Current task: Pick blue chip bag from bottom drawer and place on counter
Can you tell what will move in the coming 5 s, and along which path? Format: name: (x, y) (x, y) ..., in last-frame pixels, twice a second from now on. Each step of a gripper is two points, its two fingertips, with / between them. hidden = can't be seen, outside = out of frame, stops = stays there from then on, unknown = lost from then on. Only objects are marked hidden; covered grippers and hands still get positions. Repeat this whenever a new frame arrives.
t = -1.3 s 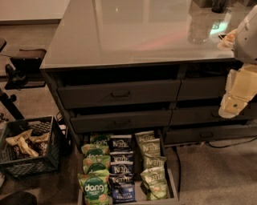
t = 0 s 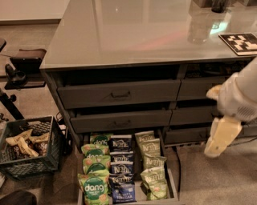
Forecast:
robot gripper: (210, 154)/(208, 94) (196, 171)/(196, 114) (191, 176)/(192, 121) (179, 181)/(180, 130) (163, 185)/(165, 140) (157, 185)/(160, 144) (153, 185)/(158, 146) (149, 185)/(152, 146) (145, 186)/(145, 148) (143, 186)/(142, 149) (140, 188)/(139, 152)

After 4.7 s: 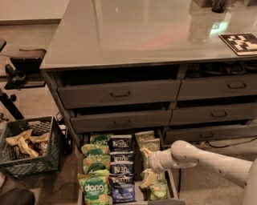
robot gripper: (142, 187)/(141, 149) (139, 189)/(138, 153) (136, 190)/(134, 158) (133, 190)/(131, 162) (131, 190)/(129, 166) (129, 190)/(127, 170) (128, 189)/(126, 172) (126, 188)/(125, 175) (124, 187)/(124, 177) stops

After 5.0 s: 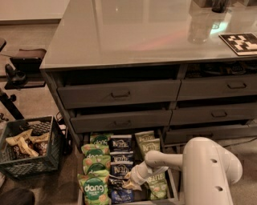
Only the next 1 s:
blue Kettle chip bag: (121, 189) (125, 188) (129, 187)
robot gripper: (124, 186)/(125, 177) (129, 185)/(130, 177) (133, 184)/(135, 176)

